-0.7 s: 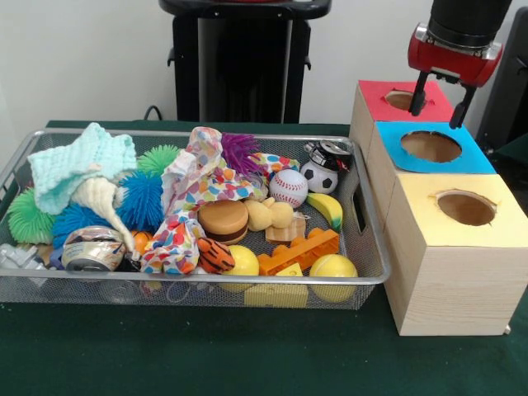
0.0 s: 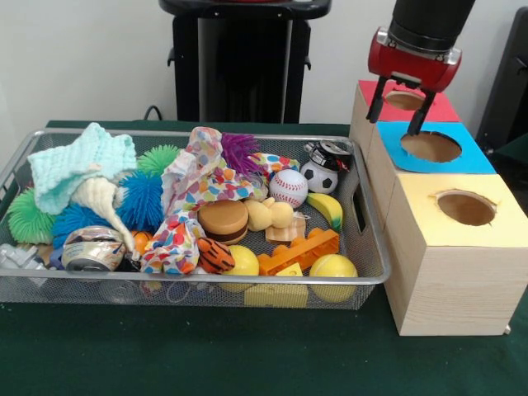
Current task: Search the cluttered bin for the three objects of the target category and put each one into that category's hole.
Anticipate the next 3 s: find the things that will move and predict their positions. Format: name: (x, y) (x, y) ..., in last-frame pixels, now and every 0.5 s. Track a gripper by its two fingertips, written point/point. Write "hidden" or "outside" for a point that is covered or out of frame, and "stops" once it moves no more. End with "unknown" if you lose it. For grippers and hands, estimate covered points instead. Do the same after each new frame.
gripper: (405, 131)/(375, 123) (403, 133)/(374, 125) (421, 135)/(391, 128) (426, 137)/(396, 131) (423, 136)/(391, 130) (429, 123)/(397, 118) (395, 131)/(362, 126)

